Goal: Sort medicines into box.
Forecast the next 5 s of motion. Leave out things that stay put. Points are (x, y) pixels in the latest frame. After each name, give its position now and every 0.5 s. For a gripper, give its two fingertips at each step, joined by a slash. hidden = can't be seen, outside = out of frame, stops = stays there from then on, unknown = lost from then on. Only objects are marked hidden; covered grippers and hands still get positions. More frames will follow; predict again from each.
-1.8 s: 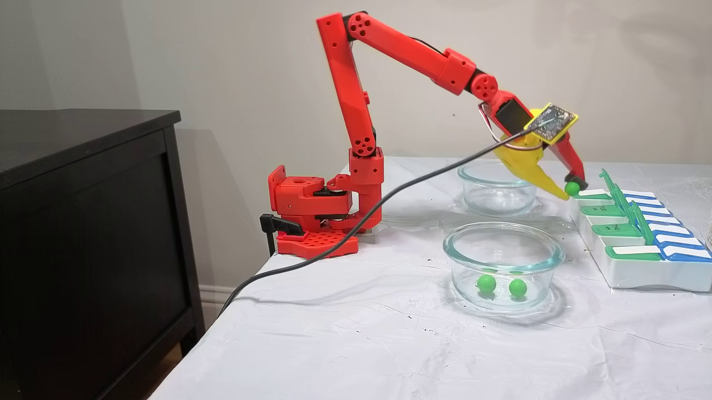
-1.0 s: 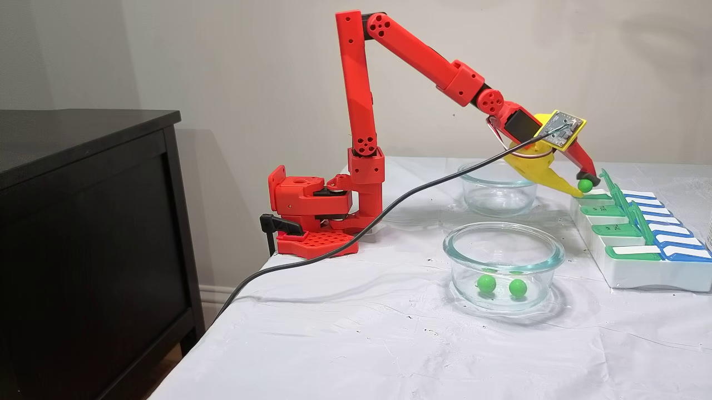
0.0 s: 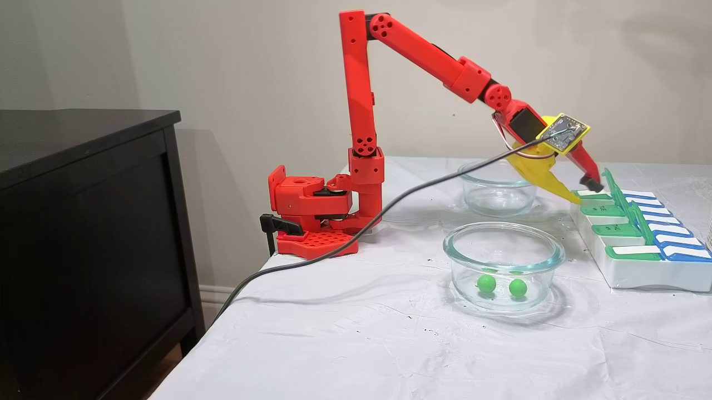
green ball: (486, 283) (486, 283) (486, 283) (486, 283) (486, 283) (486, 283) (486, 283) (486, 283) (486, 283) (486, 283) (511, 249)
red and yellow gripper: (581, 203)/(600, 189) (555, 195)/(565, 189) (517, 217)/(526, 215) (483, 246)/(501, 242) (475, 274)/(500, 261) (477, 283)/(501, 265) (484, 290)/(502, 272) (484, 296)/(500, 280) (484, 297)/(498, 285) (485, 297)/(497, 288) (510, 262)/(522, 252)

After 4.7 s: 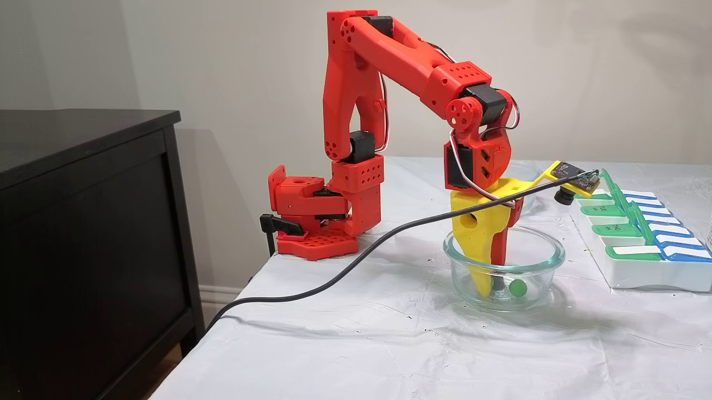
green ball: (486, 283) (527, 226) (567, 168) (585, 183) (598, 204) hidden hidden hidden hidden hidden hidden
red and yellow gripper: (485, 297)/(496, 289) (526, 239)/(540, 228) (567, 181)/(583, 167) (587, 196)/(602, 182) (601, 217)/(615, 203) (606, 218)/(628, 197) (592, 203)/(604, 194) (532, 199)/(541, 194) (515, 218)/(528, 213) (494, 252)/(526, 249) (495, 268)/(535, 264)

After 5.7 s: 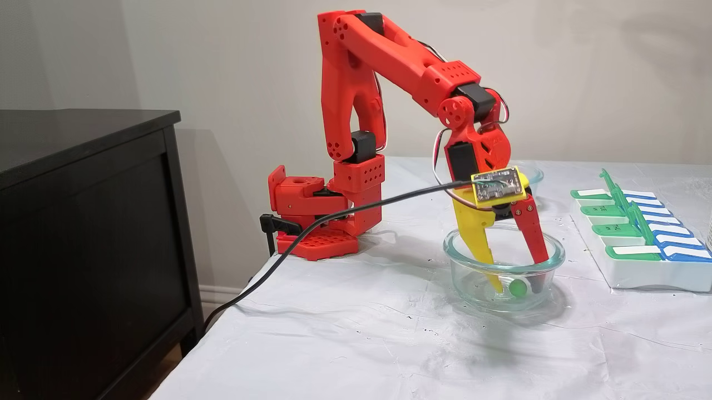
green ball: (517, 288) (517, 288) (520, 268) (524, 236) (566, 202) (598, 201) (606, 222) (616, 233) hidden hidden hidden
red and yellow gripper: (500, 292)/(537, 291) (506, 295)/(533, 293) (511, 277)/(533, 273) (516, 245)/(536, 238) (559, 212)/(578, 201) (592, 211)/(610, 199) (601, 232)/(619, 221) (610, 243)/(628, 232) (613, 244)/(641, 228) (606, 192)/(624, 180) (609, 149)/(615, 142)

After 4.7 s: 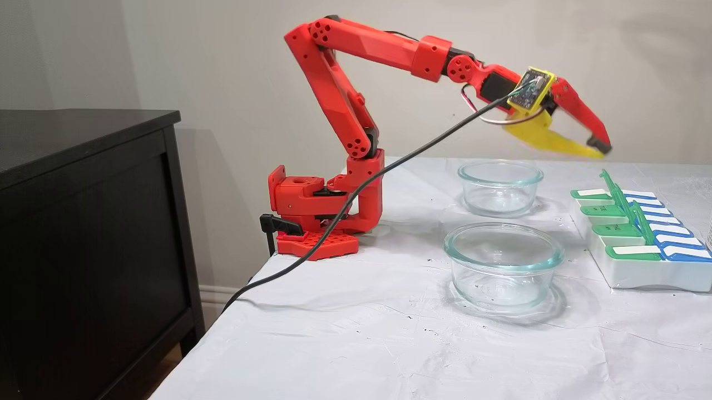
green Monday pillbox lid: (610, 184) (610, 184) (608, 186) (599, 195) (595, 200) stops
red and yellow gripper: (602, 157)/(609, 150) (613, 150)/(619, 144) (616, 169)/(622, 164) (605, 189)/(612, 183) (594, 197)/(601, 193) (592, 198)/(600, 194) (592, 200)/(600, 195) (604, 184)/(611, 178) (623, 156)/(630, 150) (636, 169)/(642, 163) (630, 190)/(637, 185)

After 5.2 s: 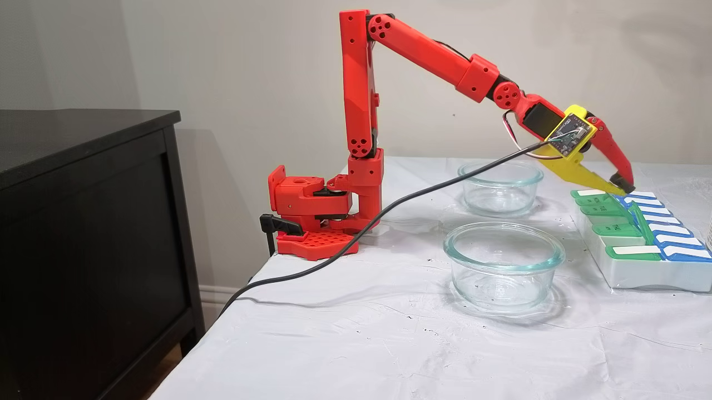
green Wednesday pillbox lid: (617, 206) (612, 215) (609, 220) stops
green Friday pillbox lid: (642, 222) (642, 222) (642, 222) (642, 222) (642, 222) (641, 222) (640, 224) (625, 237) stops
red and yellow gripper: (625, 194)/(633, 190) (612, 207)/(620, 203) (611, 205)/(620, 201) (629, 183)/(636, 177) (646, 160)/(653, 153) (646, 194)/(653, 187) (651, 210)/(657, 204) (633, 233)/(641, 227) (631, 241)/(640, 235) (622, 245)/(632, 239) (616, 245)/(625, 238)

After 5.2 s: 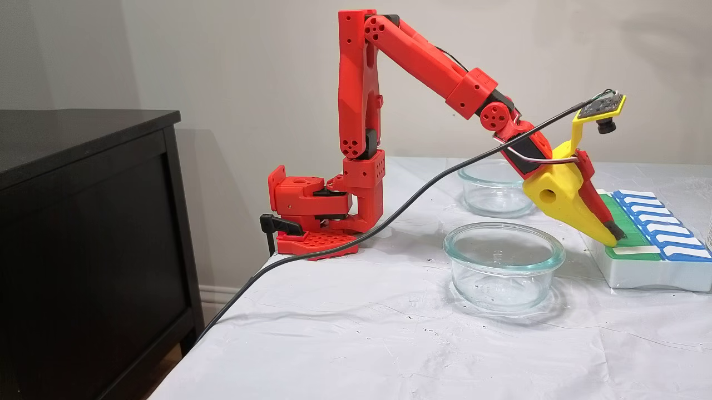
red and yellow gripper: (614, 246)/(622, 238) (626, 245)/(632, 237) (613, 241)/(619, 234) (581, 219)/(588, 212) (542, 200)/(551, 193) (481, 219)/(490, 215) (433, 234)/(442, 232) stops

